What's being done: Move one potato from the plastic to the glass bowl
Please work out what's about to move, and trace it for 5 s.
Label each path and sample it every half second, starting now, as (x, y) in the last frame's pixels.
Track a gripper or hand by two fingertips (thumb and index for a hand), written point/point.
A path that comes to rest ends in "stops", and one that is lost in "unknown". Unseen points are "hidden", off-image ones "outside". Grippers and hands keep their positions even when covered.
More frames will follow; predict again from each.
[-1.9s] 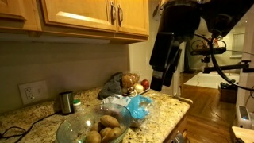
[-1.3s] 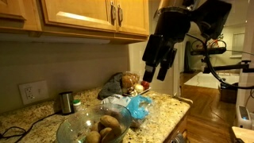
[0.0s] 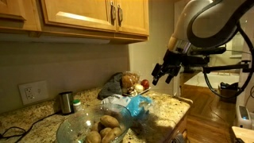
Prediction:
gripper: (166, 82)/(155, 84) (169, 87)/(157, 88) (165, 86)/(153, 87) (165, 87)/(153, 88) (163, 90)/(152, 91) (159, 92)/(148, 94) (155, 94)/(144, 96) (151, 96)/(139, 98) (151, 97)/(139, 99) (150, 98)/(139, 99) (147, 99)/(135, 100)

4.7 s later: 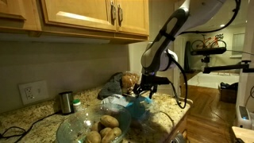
gripper: (150, 98)/(138, 99) (146, 99)/(135, 99) (150, 100)/(138, 100) (153, 99)/(142, 99) (154, 98)/(142, 98) (153, 96)/(141, 96) (152, 97)/(141, 97) (152, 97)/(141, 98) (152, 100)/(141, 100) (150, 102)/(139, 102) (145, 102)/(133, 102)

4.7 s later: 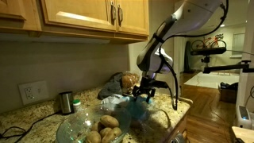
gripper: (147, 102)/(136, 102) (144, 103)/(133, 102) (143, 104)/(132, 103) (142, 105)/(131, 105) (142, 106)/(131, 106) (141, 107)/(130, 107) (140, 106)/(129, 106) (140, 106)/(129, 106) (140, 106)/(129, 106) (140, 108)/(129, 108) (137, 108)/(129, 108)

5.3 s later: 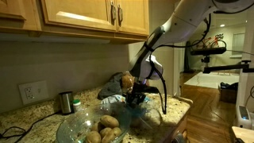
brown potato: (135, 107) (135, 107) (137, 107) (140, 107) (142, 105) (141, 96) (139, 87) (135, 80) (129, 81) (122, 91) (115, 102)
gripper: (136, 108)/(129, 108) (137, 107)/(130, 108) (140, 107)/(133, 108) (143, 107)/(137, 109) (146, 106)/(139, 109) (144, 101)/(138, 104) (142, 88)/(136, 91) (135, 77)/(129, 80) (129, 79)/(124, 81) (121, 90)/(116, 94) (115, 102)/(111, 106)

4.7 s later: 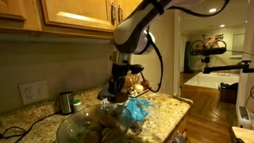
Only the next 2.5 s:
brown potato: (118, 98) (113, 106) (110, 110) (106, 106) (106, 104) (107, 108)
human hand on the left: outside outside outside outside (186, 76)/(185, 79) (192, 77)/(190, 80)
gripper: (118, 96)/(113, 100) (113, 105)/(109, 110) (110, 108)/(106, 114) (106, 106)/(102, 111) (106, 102)/(102, 107) (107, 104)/(102, 110)

